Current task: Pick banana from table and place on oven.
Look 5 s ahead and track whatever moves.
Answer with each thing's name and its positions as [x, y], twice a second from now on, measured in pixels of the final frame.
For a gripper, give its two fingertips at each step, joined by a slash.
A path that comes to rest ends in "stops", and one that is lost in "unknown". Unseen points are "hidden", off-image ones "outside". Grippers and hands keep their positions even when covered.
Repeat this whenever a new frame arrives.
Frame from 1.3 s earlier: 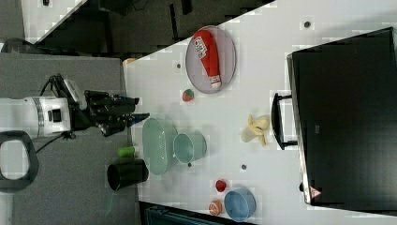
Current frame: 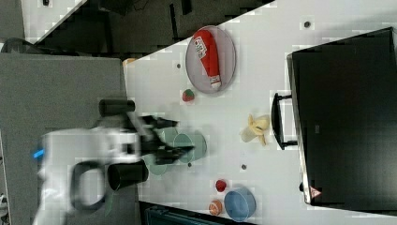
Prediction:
plush peeled banana: [256, 129] [256, 129] [256, 129] [254, 132] [244, 130] [220, 120] [197, 119] [213, 121] [292, 136] [331, 140] [332, 134]
black robot gripper: [177, 123]/[194, 148] [206, 120]/[221, 143] [232, 118]/[247, 139] [240, 125]/[252, 140] [238, 126]/[247, 137] [212, 116]/[222, 127] [189, 115]/[200, 128] [203, 117]/[215, 131] [280, 132]/[292, 147] [305, 134]/[319, 153] [284, 126]/[303, 150]

